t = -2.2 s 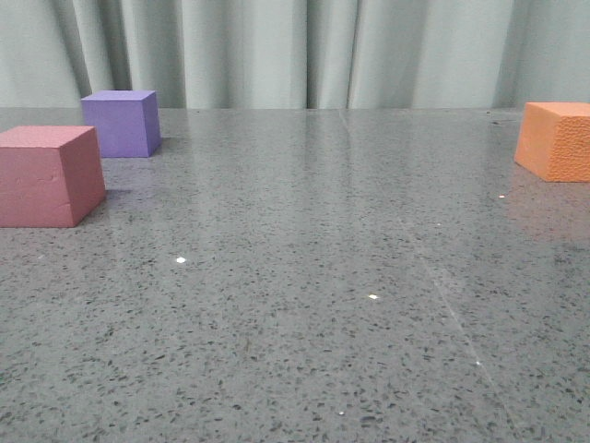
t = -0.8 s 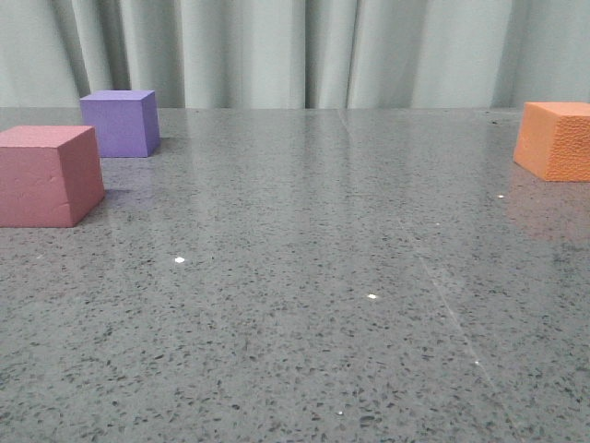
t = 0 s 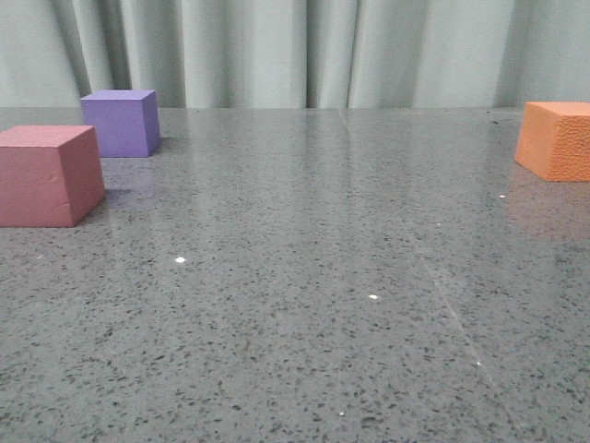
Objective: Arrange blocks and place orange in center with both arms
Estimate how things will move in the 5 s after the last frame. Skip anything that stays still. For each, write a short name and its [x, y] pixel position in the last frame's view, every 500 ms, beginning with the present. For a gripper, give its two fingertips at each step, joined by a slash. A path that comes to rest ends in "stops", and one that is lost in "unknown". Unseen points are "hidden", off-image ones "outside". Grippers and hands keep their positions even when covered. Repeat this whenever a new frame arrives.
orange foam block: [565, 141] [565, 141] [565, 141] [557, 128] [537, 95] [517, 63] [403, 86] [265, 124] [263, 130] [262, 137] [261, 144]
robot's right gripper: outside outside [578, 34]/outside [557, 101]/outside [546, 147]/outside [512, 89]/[563, 95] [330, 47]/[381, 52] [242, 126]/[294, 131] [241, 141]/[296, 146] [239, 83]/[309, 88] outside

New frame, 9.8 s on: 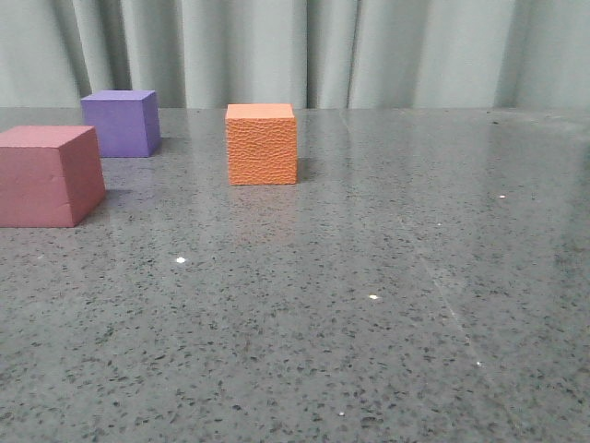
orange foam block: [261, 144] [261, 144] [261, 144] [261, 144] [261, 144] [261, 144] [261, 144] [261, 144] [261, 144] [261, 144] [203, 109]
robot's left gripper: outside outside outside outside outside outside outside [235, 64]/[296, 57] [230, 74]/[291, 64] [227, 107]/[288, 100] [238, 136]/[284, 132]

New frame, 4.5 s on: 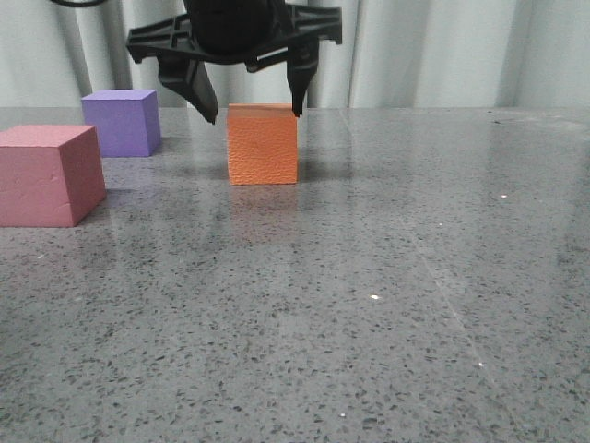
orange foam block: [261, 144] [203, 109] [145, 74] [87, 40] [76, 63] [77, 85] [85, 114] [90, 130] [91, 141] stops
robot's left gripper: [227, 107]/[288, 100] [238, 136]/[284, 132] [213, 56]/[255, 54] [79, 23]/[123, 26] [58, 59]/[102, 57] [63, 77]/[106, 75] [79, 115]/[119, 114] [79, 116]/[118, 115] [81, 133]/[120, 132] [73, 124]/[143, 123] outside

